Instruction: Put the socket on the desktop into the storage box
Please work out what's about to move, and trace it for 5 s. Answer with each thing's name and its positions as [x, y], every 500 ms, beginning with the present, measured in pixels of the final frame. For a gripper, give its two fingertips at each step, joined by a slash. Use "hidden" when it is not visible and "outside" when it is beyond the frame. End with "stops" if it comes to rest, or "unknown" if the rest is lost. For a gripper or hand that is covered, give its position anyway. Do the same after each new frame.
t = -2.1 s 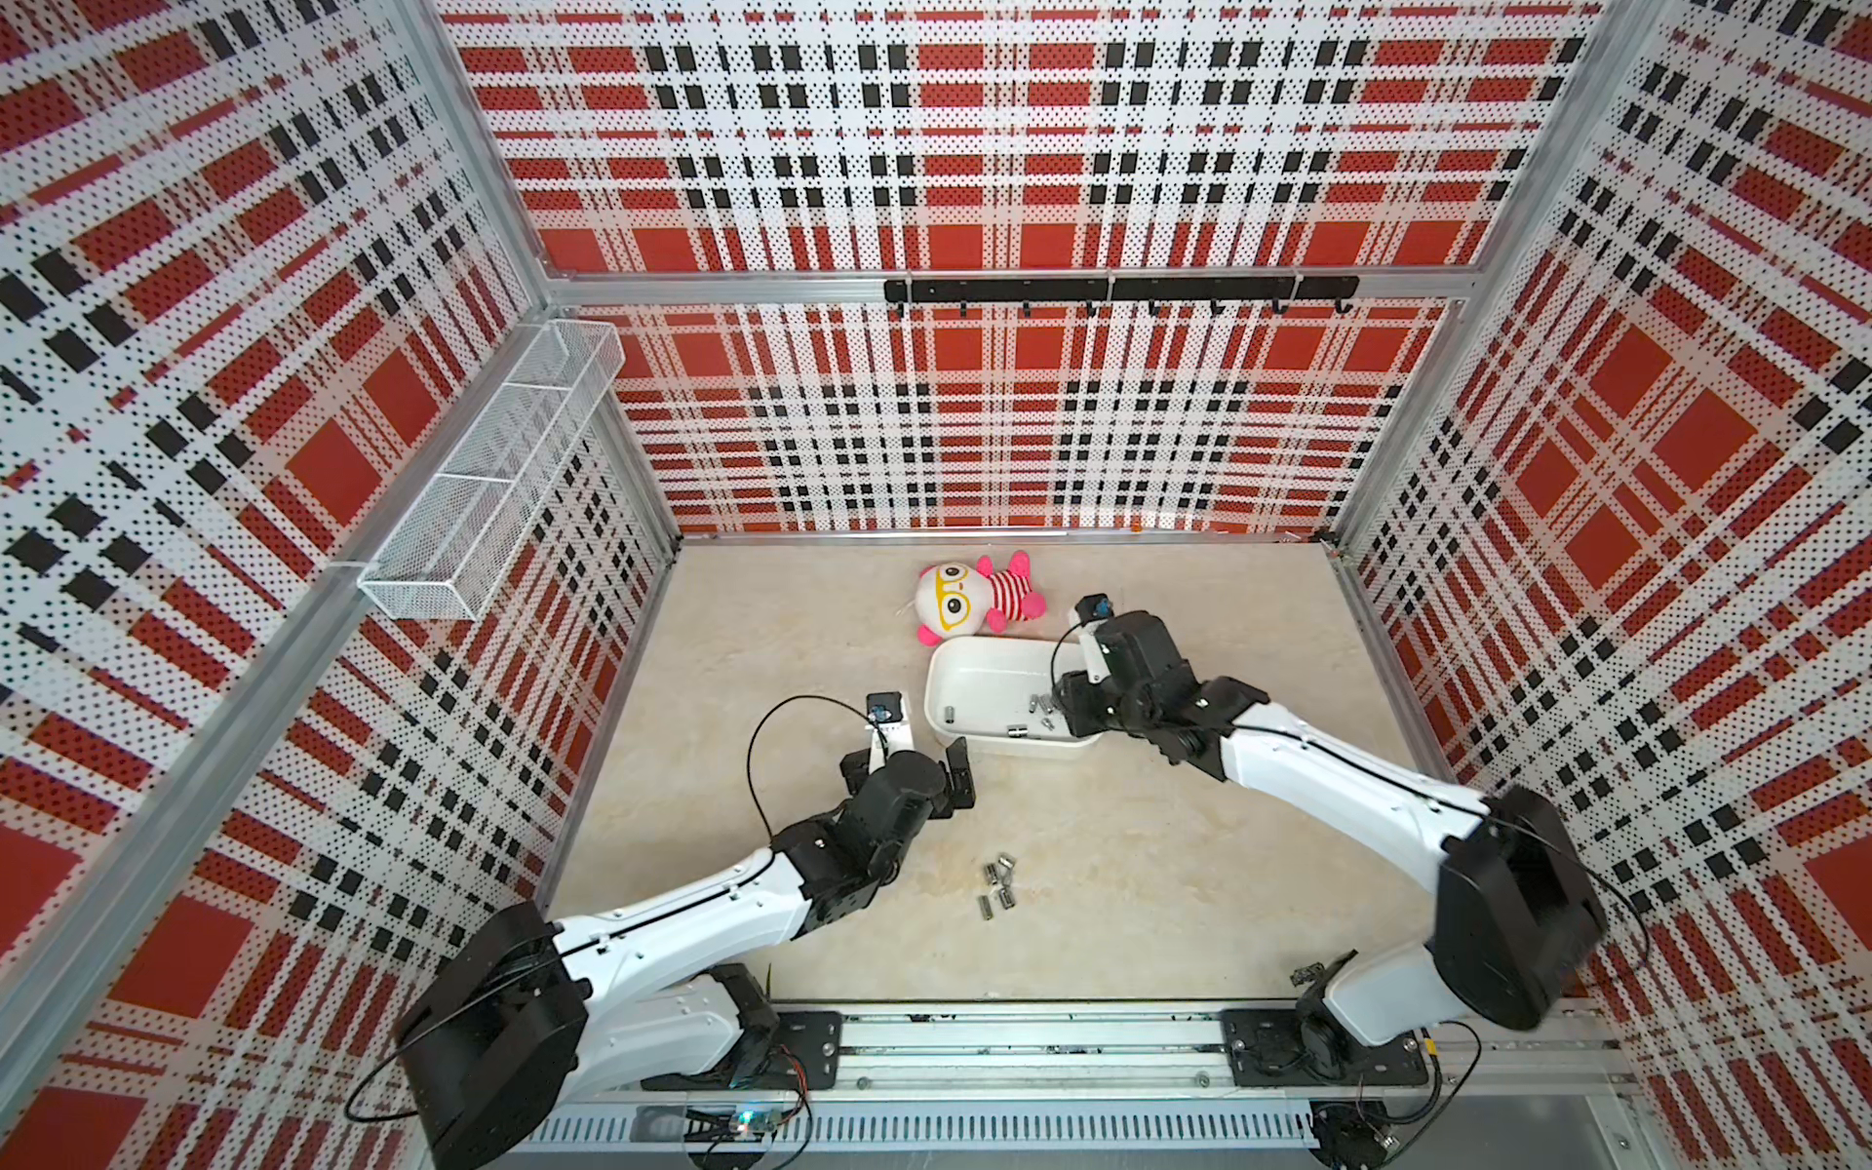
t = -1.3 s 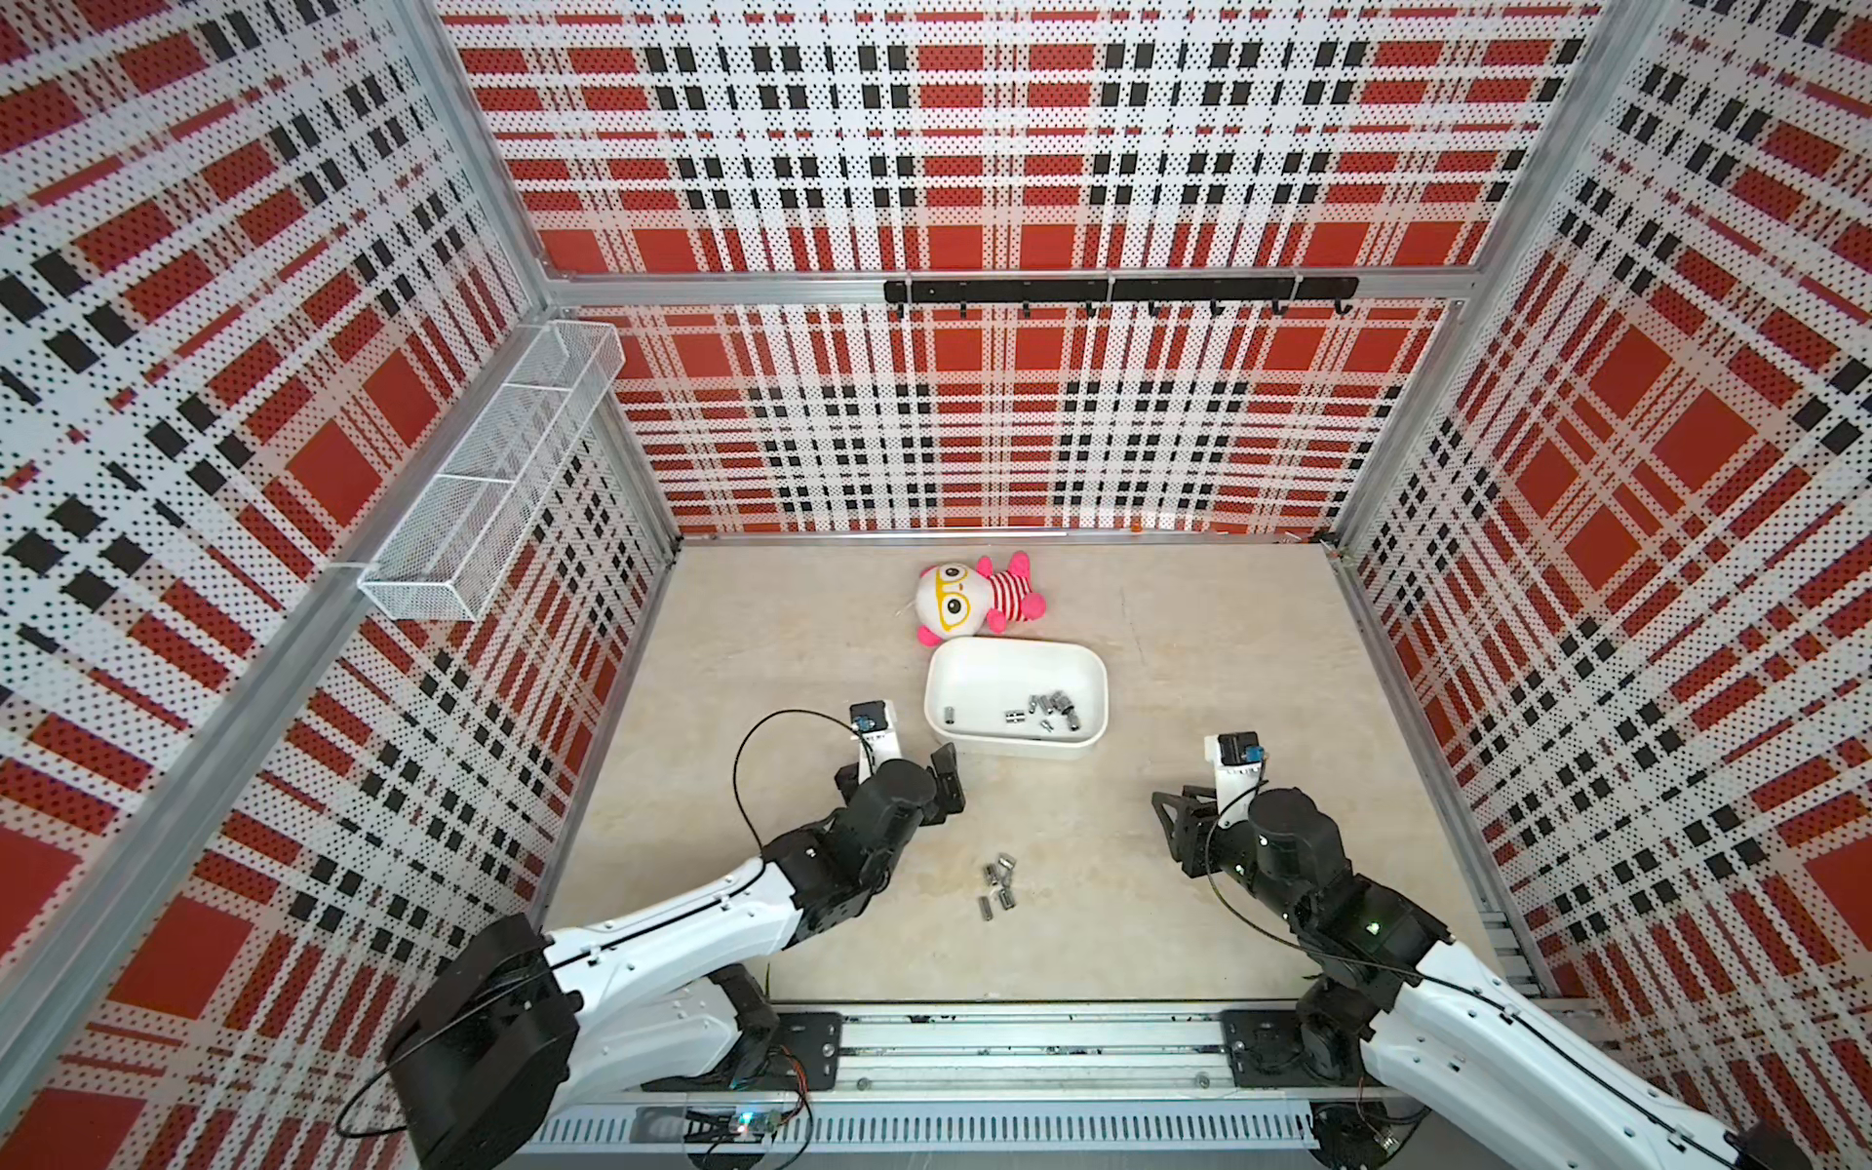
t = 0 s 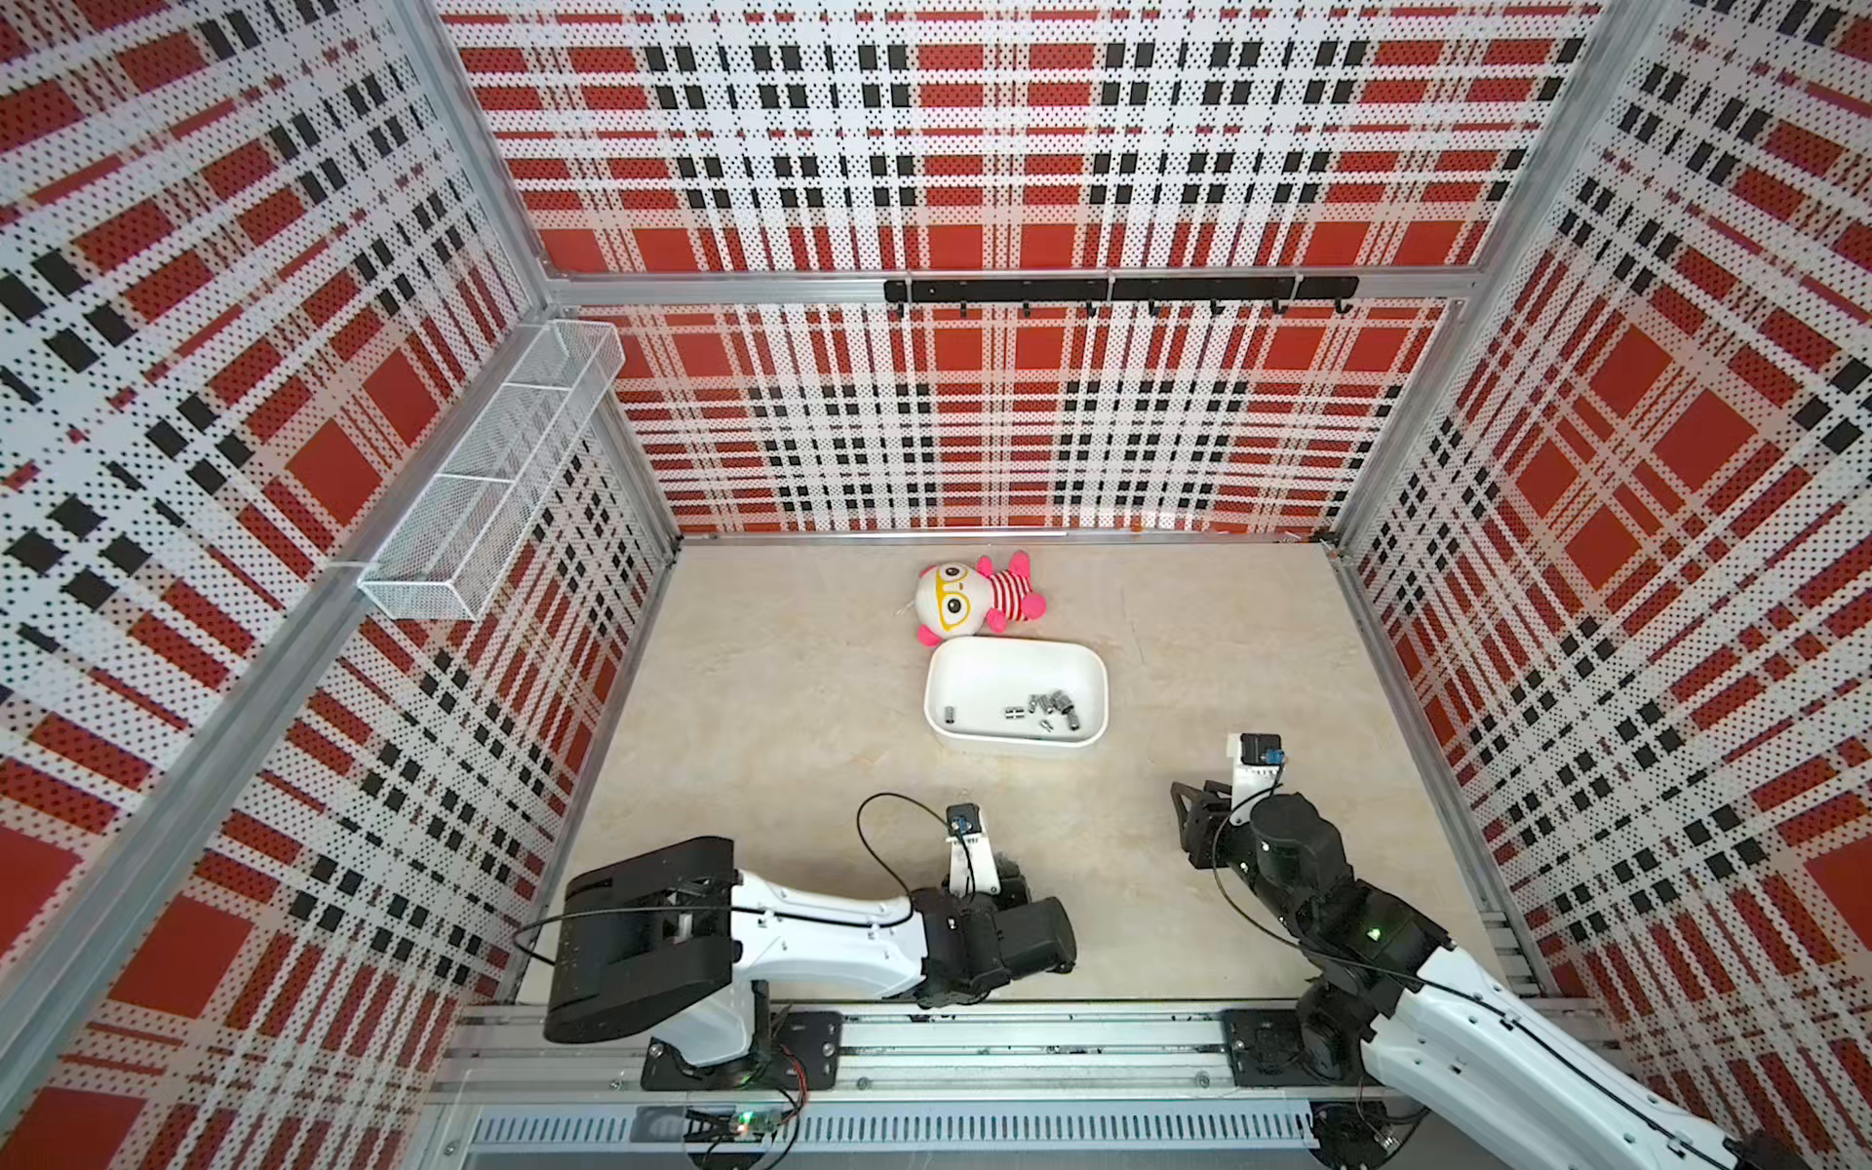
robot's left gripper: [980, 872]/[1012, 868] [973, 866]/[1002, 861] [976, 870]/[1002, 865] [975, 870]/[997, 865] [974, 868]/[994, 864] [978, 865]/[997, 861] [978, 863]/[998, 860] [974, 861]/[991, 858] [986, 763]/[1003, 762] [1010, 688]/[1026, 689] [1007, 698]/[1022, 698]

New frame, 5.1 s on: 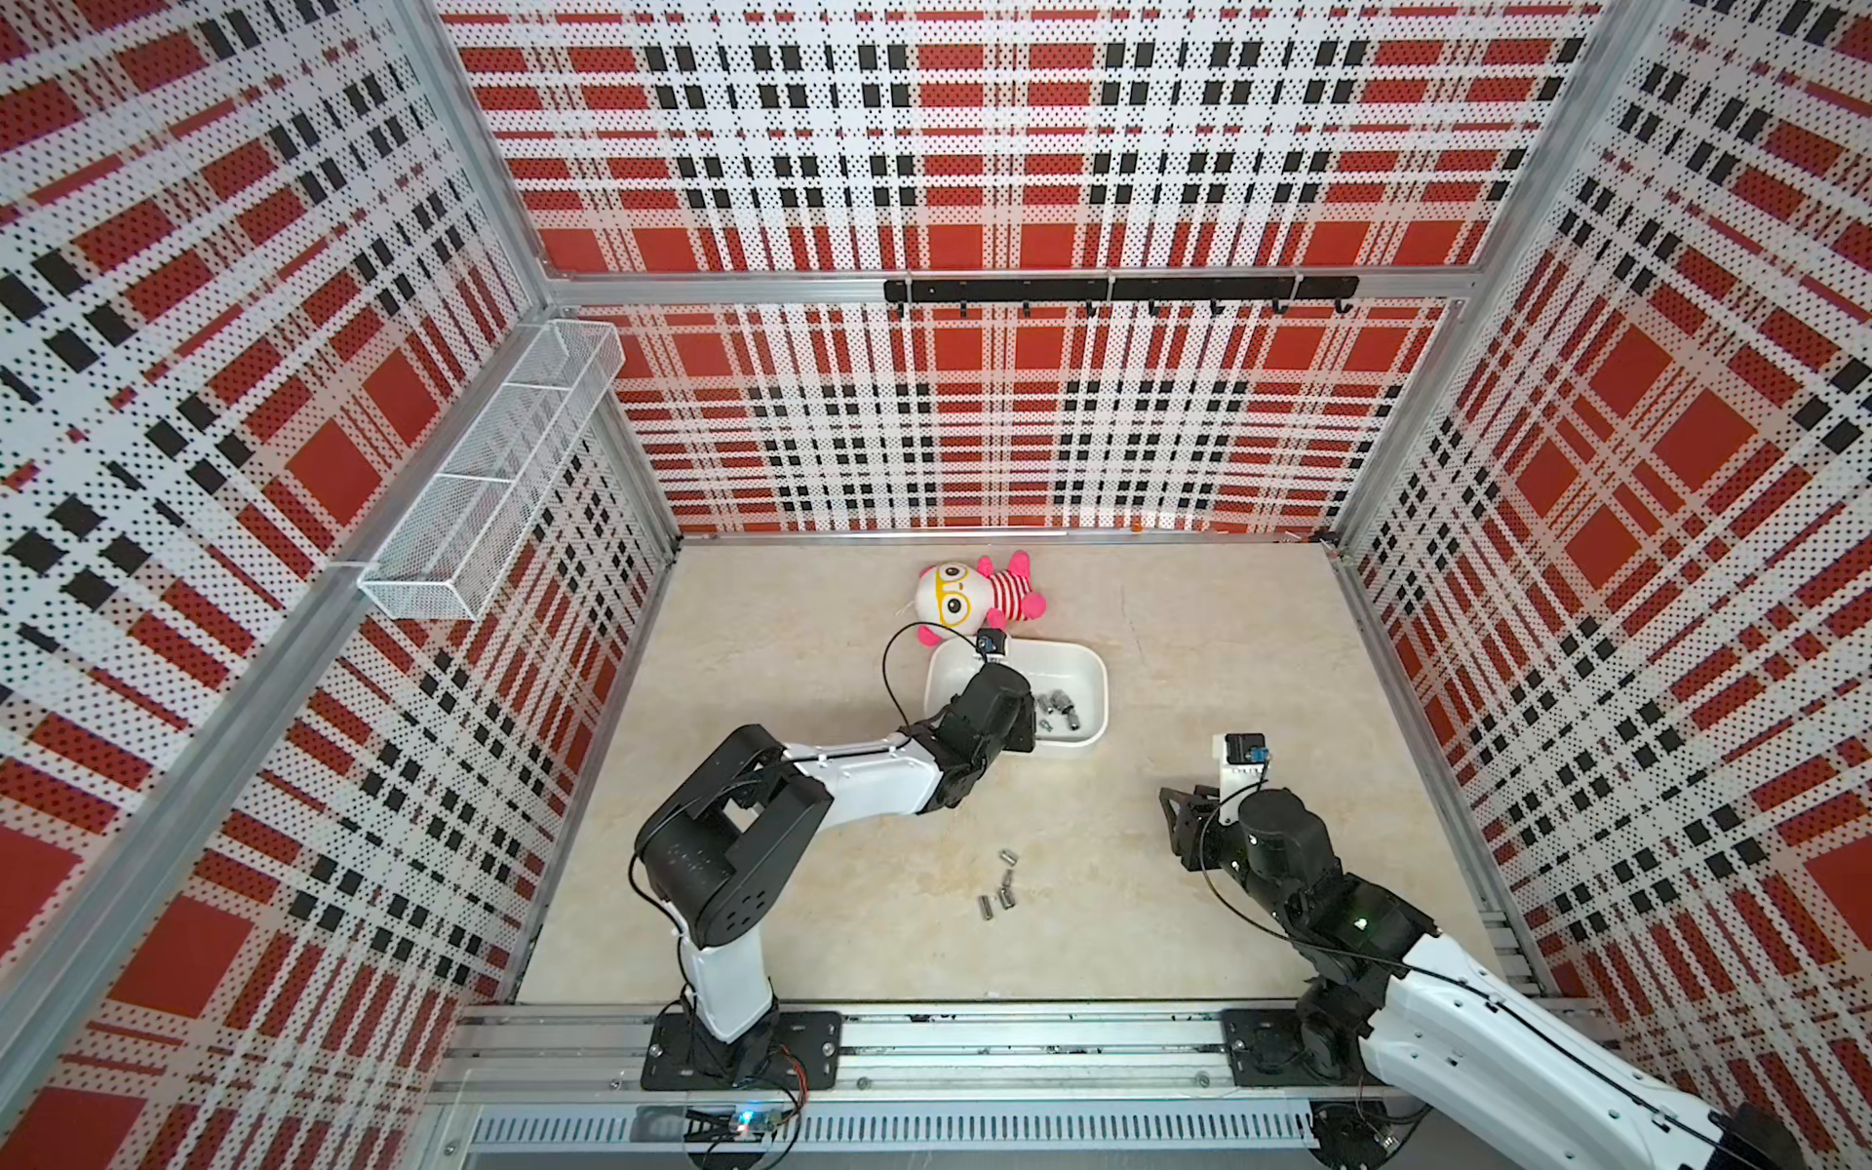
robot's left gripper: [1004, 697]/[1024, 698] [1003, 686]/[1042, 690] [920, 739]/[993, 746] [902, 785]/[971, 798] [908, 782]/[977, 797] [893, 782]/[960, 792] stops
robot's right gripper: [1163, 793]/[1196, 791] [1162, 793]/[1196, 791] [1161, 791]/[1194, 787] [1149, 795]/[1182, 789] [1056, 801]/[1085, 781] [1013, 853]/[1034, 831] [998, 853]/[1015, 836] [998, 856]/[1011, 843] [1004, 864]/[1017, 851] [1005, 860]/[1013, 852] [1021, 819]/[1030, 812]

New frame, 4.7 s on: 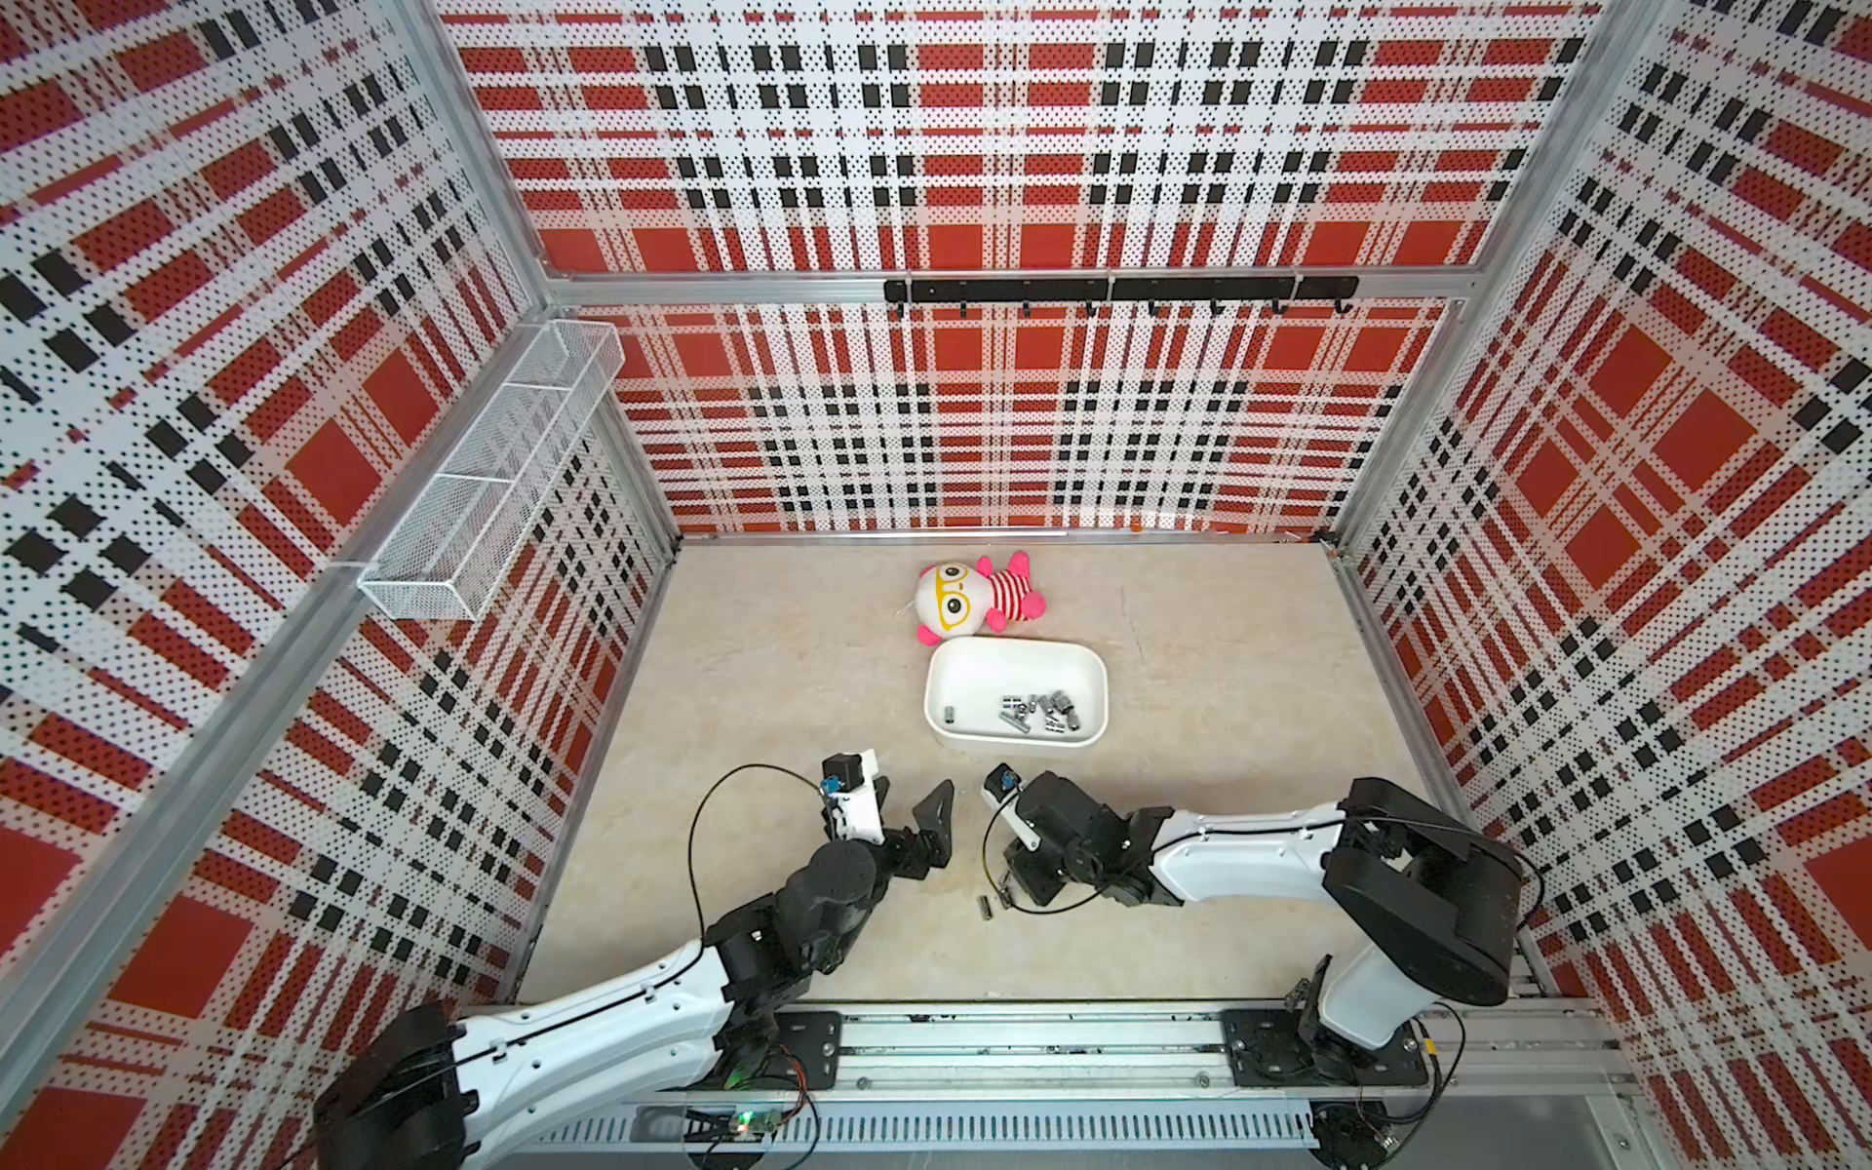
robot's left gripper: [886, 780]/[950, 785] [893, 781]/[956, 790] [916, 789]/[978, 807] [924, 791]/[986, 809] [939, 793]/[994, 813] [973, 811]/[1028, 842] [995, 832]/[1047, 873] [990, 857]/[1035, 894] [995, 873]/[1032, 906] stops
robot's right gripper: [1007, 857]/[1015, 849] [1041, 751]/[1050, 745] [1046, 667]/[1055, 665] [1040, 690]/[1056, 687] [1054, 680]/[1074, 676] [1142, 758]/[1166, 753] [1151, 785]/[1174, 782] stops

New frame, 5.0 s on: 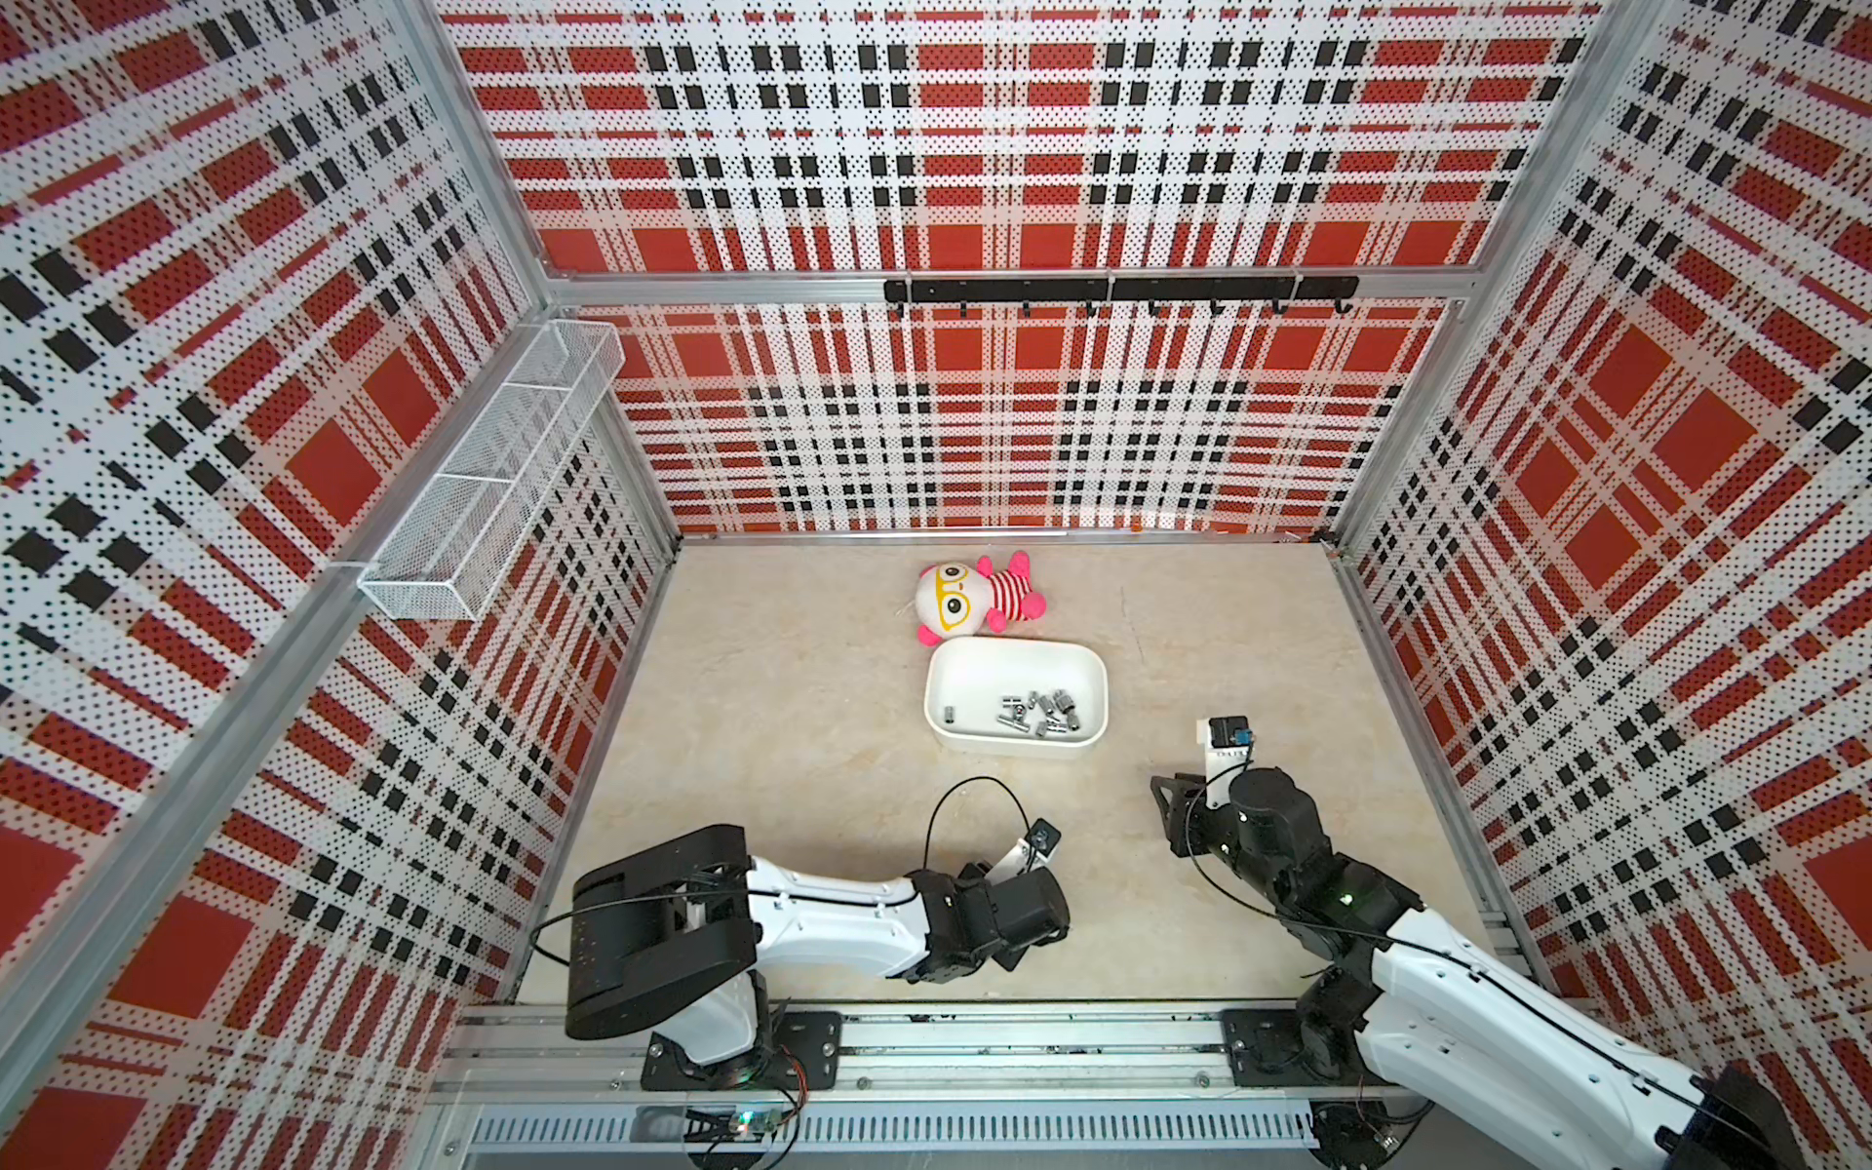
robot's left gripper: [999, 887]/[1026, 909] [1008, 895]/[1023, 908] [1009, 890]/[1024, 902] [1056, 758]/[1075, 765] [1029, 688]/[1046, 689] [1023, 702]/[1039, 703] [1012, 694]/[1044, 696] [1020, 760]/[1050, 766] [988, 859]/[1020, 863] [977, 903]/[1009, 904] [971, 914]/[1000, 915]

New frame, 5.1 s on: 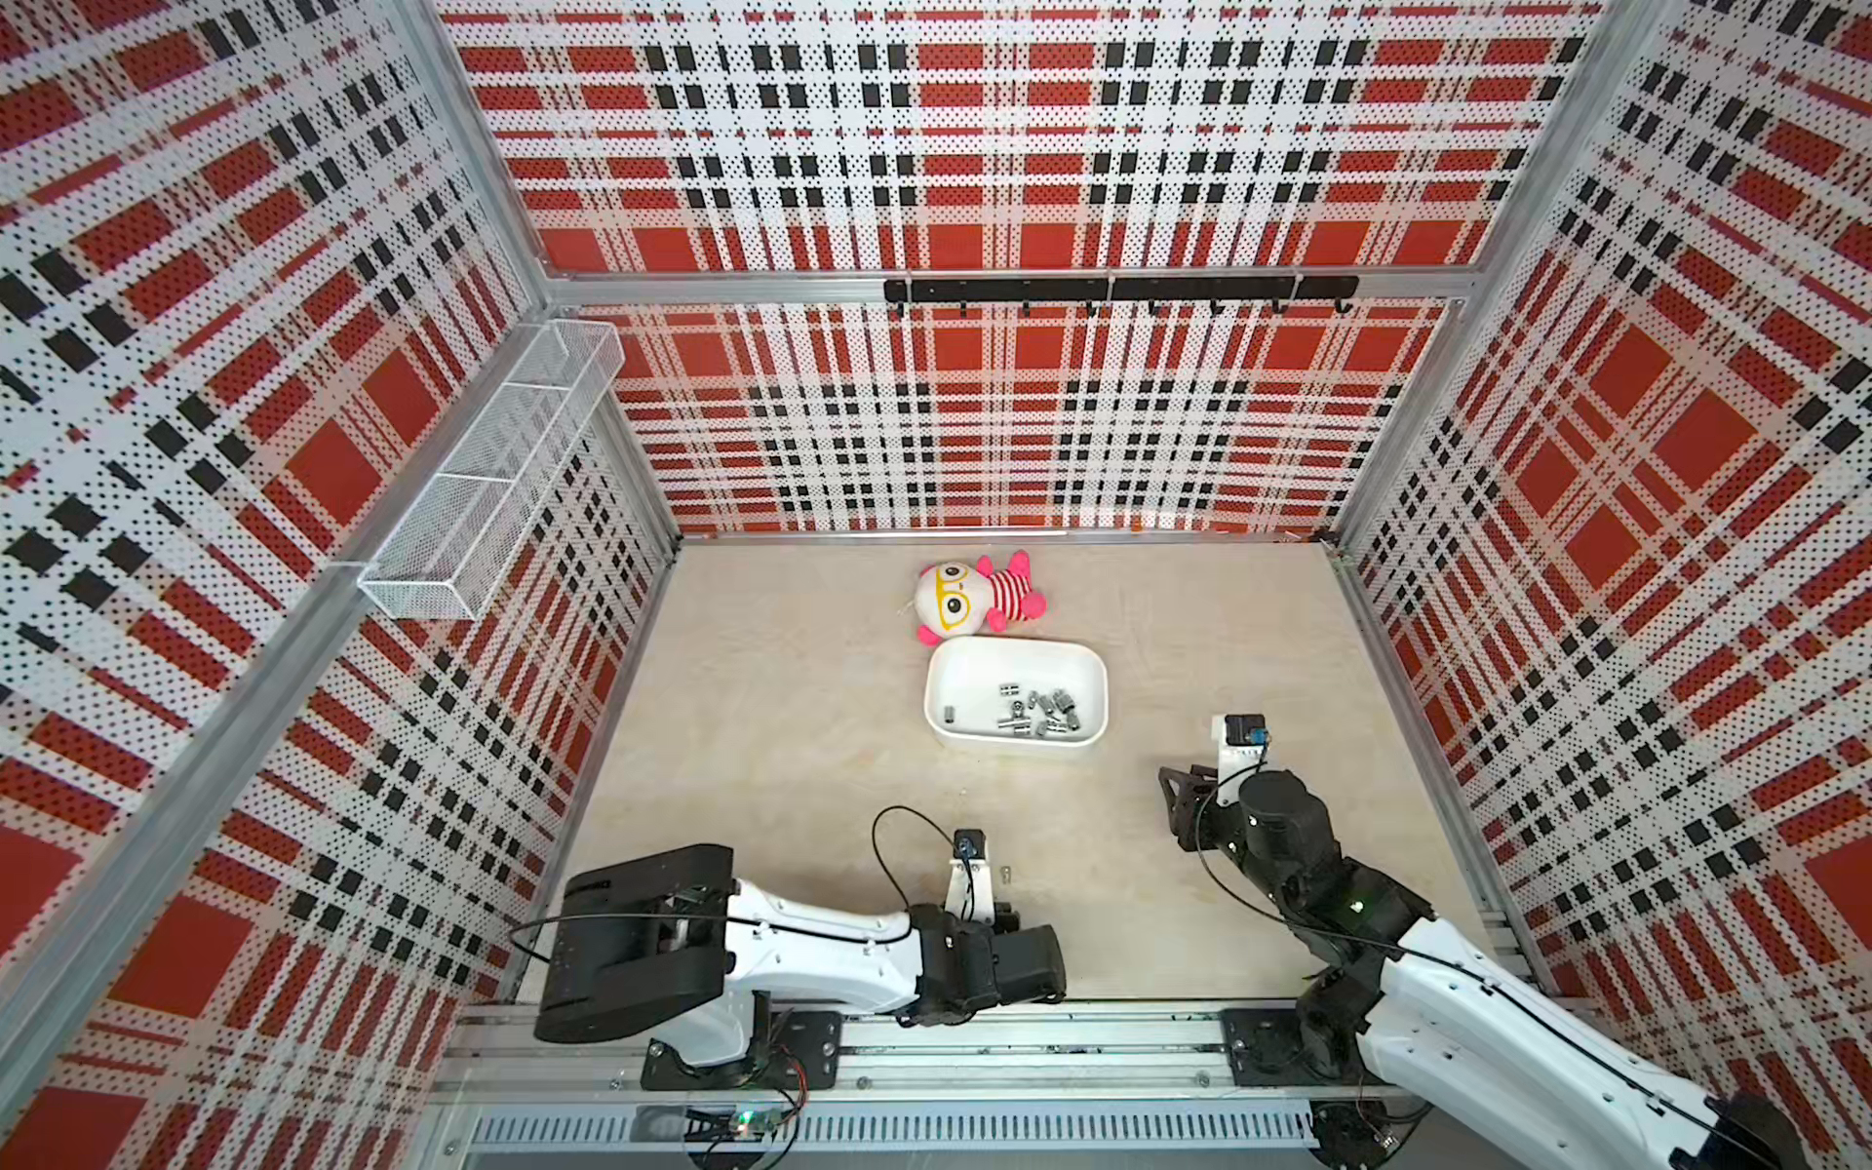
robot's left gripper: [973, 914]/[1000, 914] [973, 908]/[994, 908] [972, 905]/[991, 904] [974, 901]/[986, 901] [983, 887]/[994, 888] [985, 772]/[996, 772] [1017, 704]/[1027, 704] [1015, 705]/[1027, 705] [990, 684]/[1034, 684] [890, 784]/[934, 786] [875, 770]/[916, 772]

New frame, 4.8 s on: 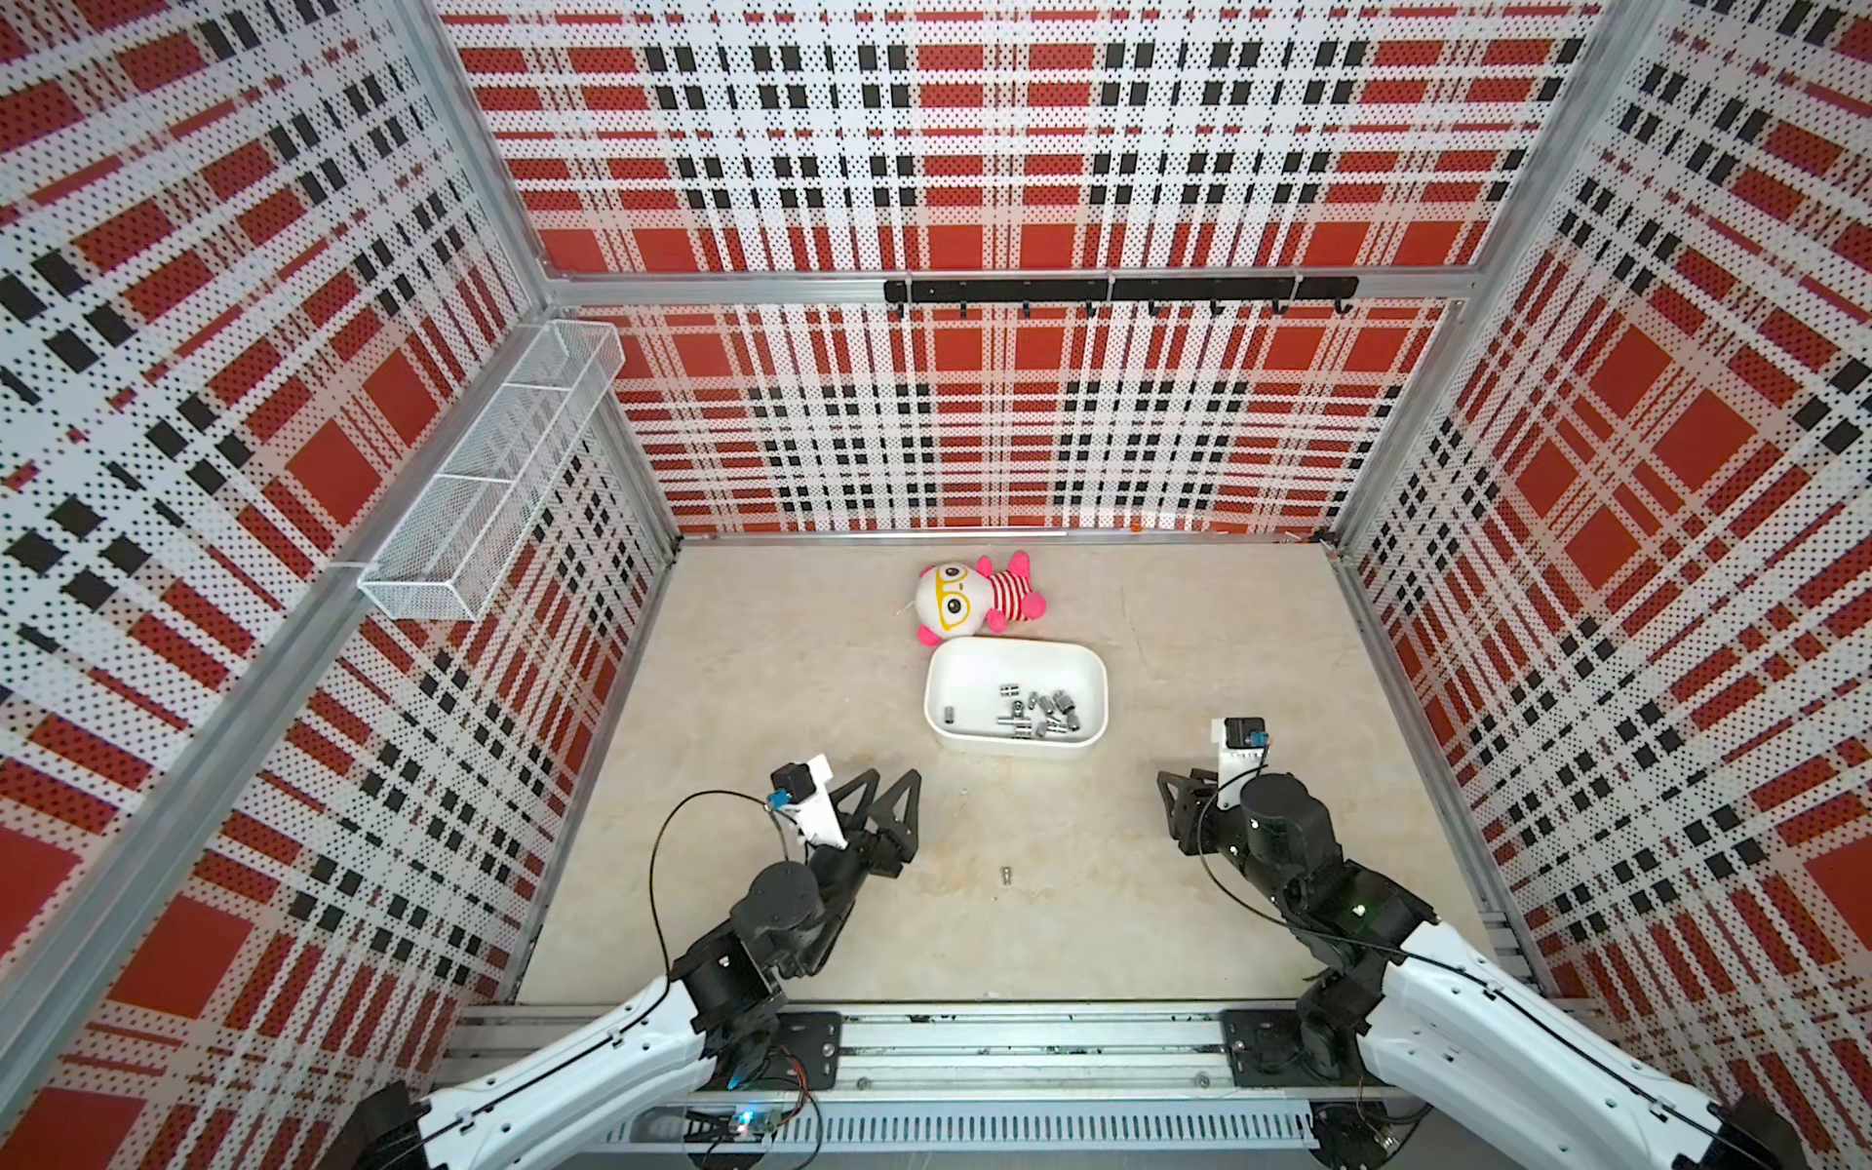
small metal socket: [1006, 875] [1006, 875] hidden hidden hidden hidden hidden hidden hidden hidden [1050, 708]
robot's left gripper: [876, 772]/[917, 774] [870, 770]/[912, 770] [841, 769]/[882, 762] [844, 775]/[886, 767] [845, 775]/[886, 767] [845, 775]/[886, 768] [845, 775]/[887, 768] [846, 776]/[887, 768] [848, 776]/[889, 768] [853, 777]/[895, 770] [860, 770]/[909, 766]
robot's right gripper: [1161, 776]/[1193, 774] [1121, 786]/[1155, 779] [1007, 851]/[1041, 836] [994, 869]/[1025, 855] [993, 879]/[1017, 869] [996, 877]/[1012, 870] [1006, 873]/[1018, 868] [1021, 808]/[1032, 804] [1053, 694]/[1064, 693] [1038, 697]/[1057, 695] [1109, 657]/[1140, 653]

